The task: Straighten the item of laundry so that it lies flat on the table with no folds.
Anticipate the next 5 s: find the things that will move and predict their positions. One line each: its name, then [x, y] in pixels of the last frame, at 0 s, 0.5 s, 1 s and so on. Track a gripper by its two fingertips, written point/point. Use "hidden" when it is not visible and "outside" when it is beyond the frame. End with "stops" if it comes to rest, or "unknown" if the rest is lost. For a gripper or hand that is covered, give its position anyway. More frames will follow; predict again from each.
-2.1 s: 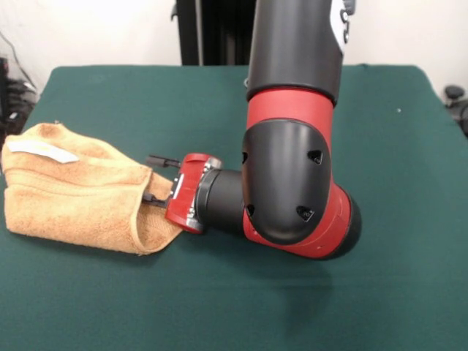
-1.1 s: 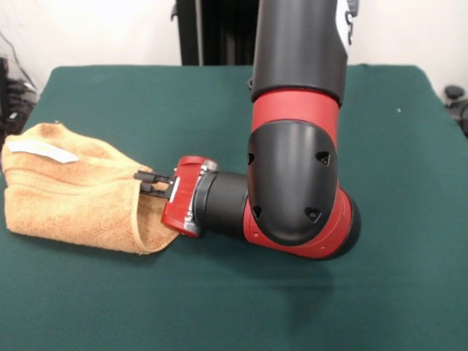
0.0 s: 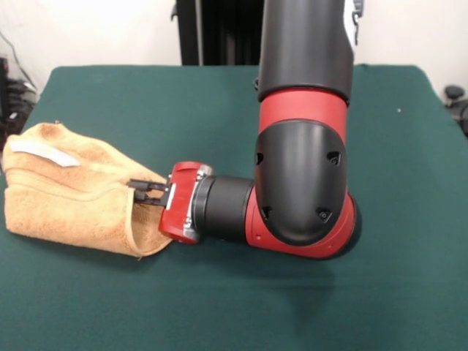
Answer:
gripper: [128, 188]/[128, 188] [120, 200]/[120, 200] [114, 210]/[114, 210] [99, 211]/[99, 211] [87, 217]/[87, 217] [69, 222]/[69, 222] [64, 226]/[64, 226] [61, 229]/[61, 229] [57, 228]/[57, 228] [57, 224]/[57, 224] [52, 218]/[52, 218]

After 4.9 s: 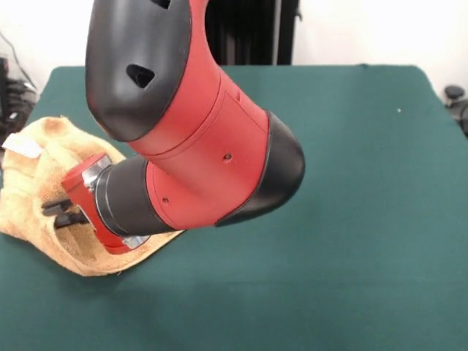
orange towel: [82, 196] [80, 193] [78, 193] [76, 194] [74, 198] [71, 208] [63, 222] [52, 232] [48, 239] stops
gripper: [52, 218]/[52, 218] [40, 222]/[40, 222] [15, 229]/[15, 229] [10, 242]/[10, 242] outside outside outside outside outside outside outside

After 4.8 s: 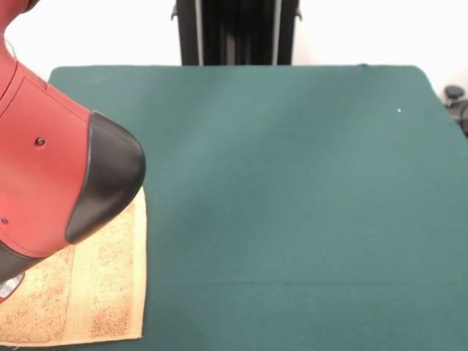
gripper: outside outside [12, 274]/outside [97, 226]/[70, 195] [104, 212]/[78, 179] [79, 213]/[53, 181] [98, 223]/[90, 215] [113, 224]/[113, 224] [109, 238]/[109, 238] [101, 273]/[101, 273] [99, 274]/[99, 274]

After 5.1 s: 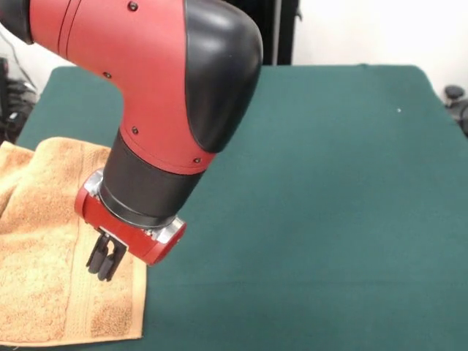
orange towel: [48, 243] [48, 243] [48, 242] [48, 242] [49, 244] [59, 252] [81, 270] [93, 280] stops
gripper: [98, 273]/[98, 273] [98, 273]/[98, 273] [115, 279]/[115, 279] [119, 270]/[119, 270] [121, 274]/[121, 274] [130, 284]/[130, 284] outside outside outside [269, 348]/[269, 348] [249, 328]/[249, 328]

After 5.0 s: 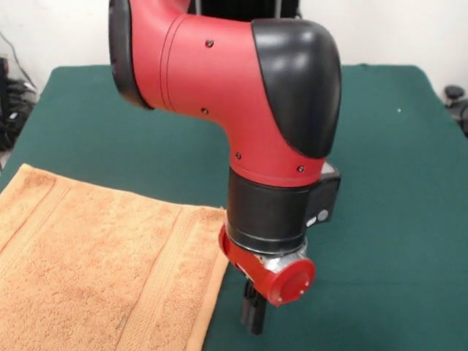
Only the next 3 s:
gripper: [249, 329]/[249, 329] [228, 301]/[228, 301] [194, 253]/[194, 253] [166, 241]/[166, 241] [129, 232]/[129, 232] [127, 224]/[127, 224] [123, 220]/[123, 220]

